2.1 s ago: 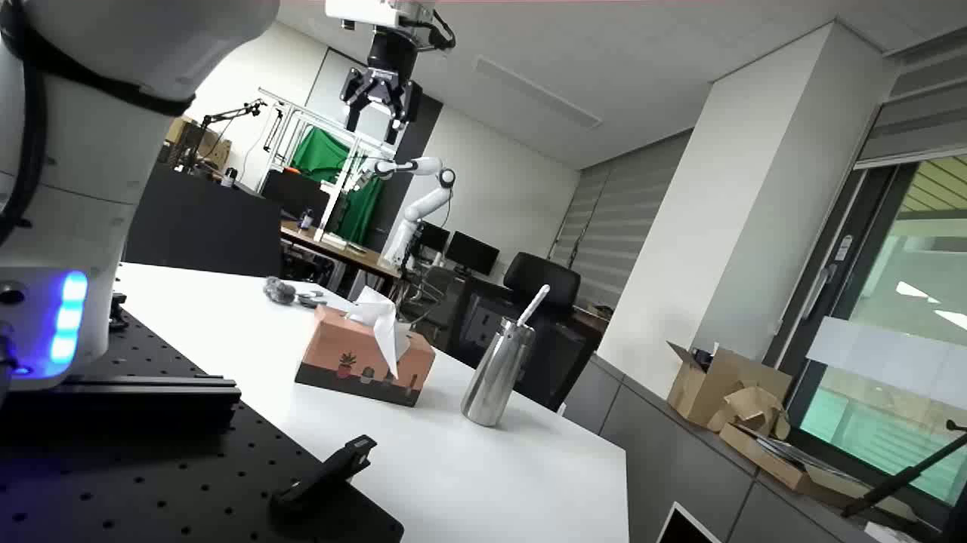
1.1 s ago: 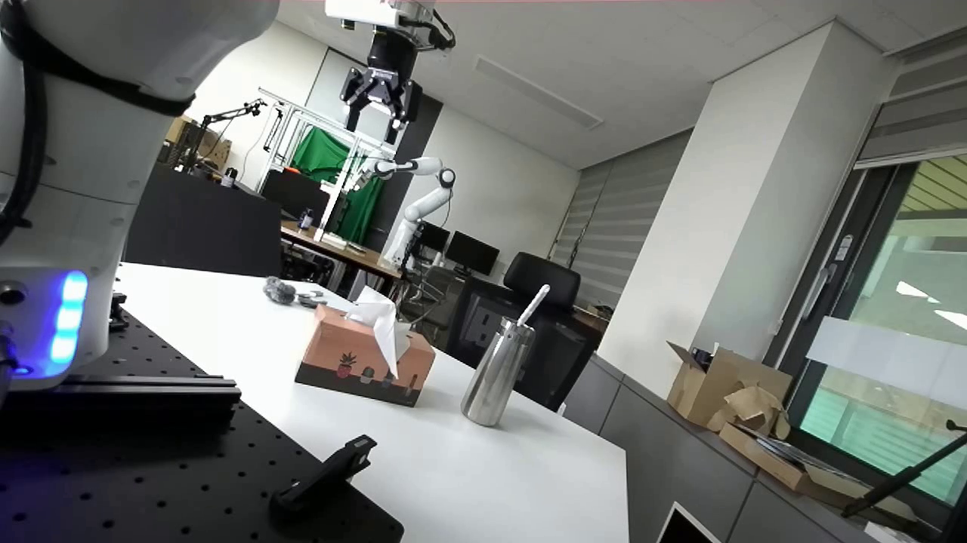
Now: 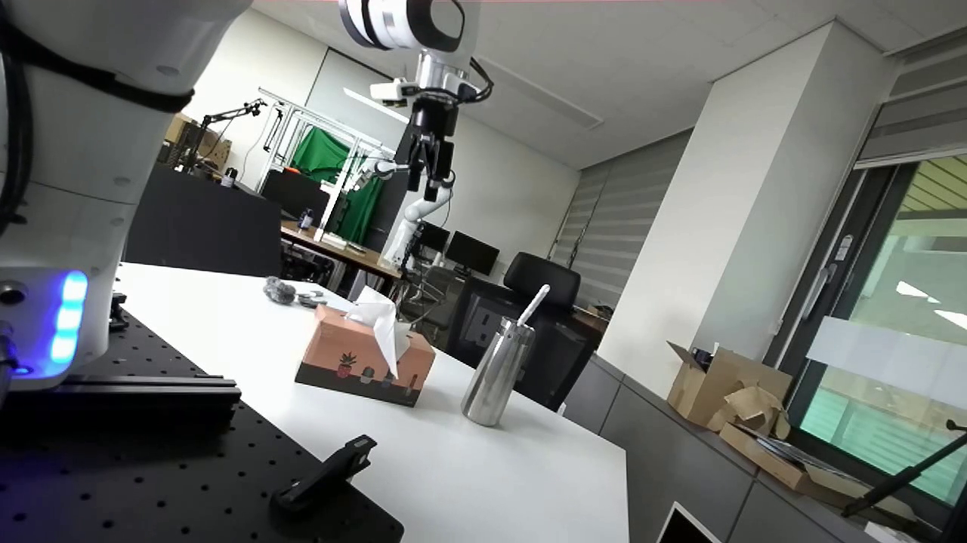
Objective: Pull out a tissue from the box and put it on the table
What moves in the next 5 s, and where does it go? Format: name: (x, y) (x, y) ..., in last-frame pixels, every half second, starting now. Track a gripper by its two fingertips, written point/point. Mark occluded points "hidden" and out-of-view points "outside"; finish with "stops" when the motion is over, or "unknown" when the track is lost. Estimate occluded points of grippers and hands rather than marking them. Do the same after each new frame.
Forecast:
gripper: (431, 200)/(414, 191) (416, 250)/(414, 240) (415, 251)/(413, 241) (415, 251)/(413, 241) (415, 252)/(414, 242) (416, 255)/(430, 244) (406, 269)/(435, 257) (387, 277)/(421, 266) (376, 305)/(409, 293) (393, 308)/(421, 293) (395, 298)/(420, 282)

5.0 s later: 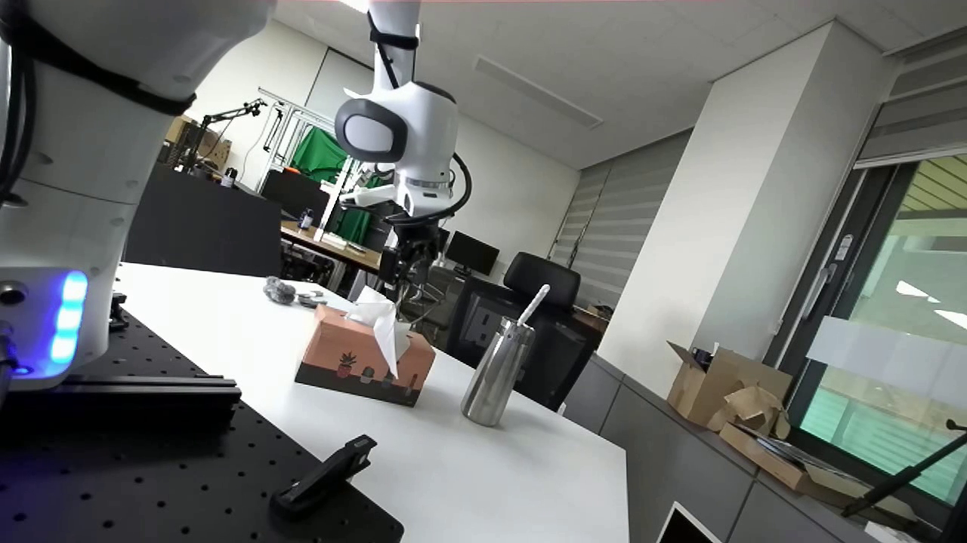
white tissue: (379, 321) (381, 324) (382, 327) (382, 328) (381, 328) (382, 325) (388, 312) (398, 281) (399, 228) (384, 189) (378, 186)
gripper: (395, 298)/(420, 282) (382, 306)/(407, 290) (379, 313)/(403, 297) (380, 318)/(403, 302) (386, 321)/(401, 309) (392, 318)/(396, 315) (408, 296)/(408, 296) (423, 243)/(423, 242) (421, 192)/(421, 191) (405, 153)/(405, 152) (396, 151)/(396, 150)

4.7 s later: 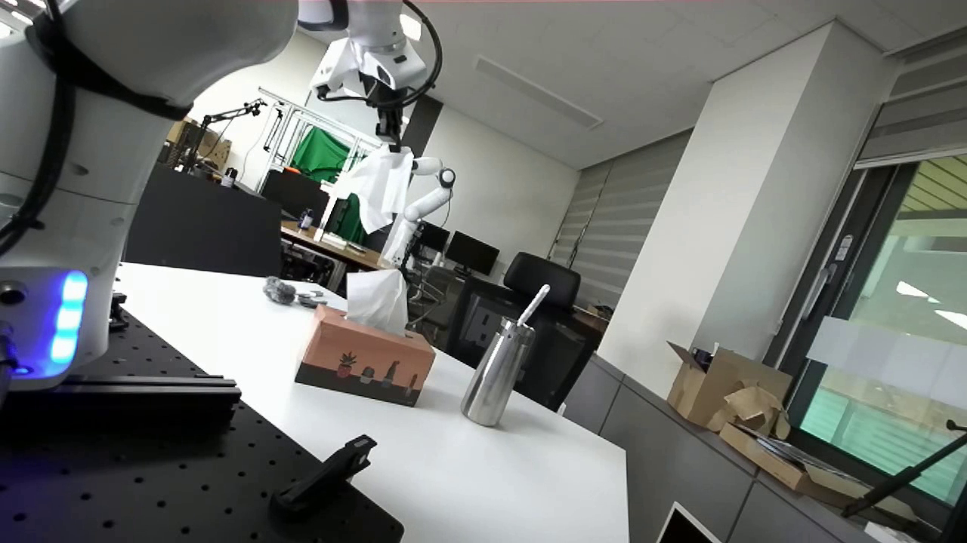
white tissue: (378, 186) (378, 187) (378, 186) (373, 198) (360, 233) (344, 269) (322, 294) (300, 317) (296, 323) stops
gripper: (396, 150)/(396, 150) (396, 151)/(396, 150) (396, 150)/(396, 150) (393, 163)/(393, 163) (384, 202)/(384, 202) (365, 237)/(365, 237) (334, 271)/(335, 271) (308, 303)/(312, 299) (300, 304)/(313, 292) (292, 302)/(311, 286) (288, 302)/(307, 286)

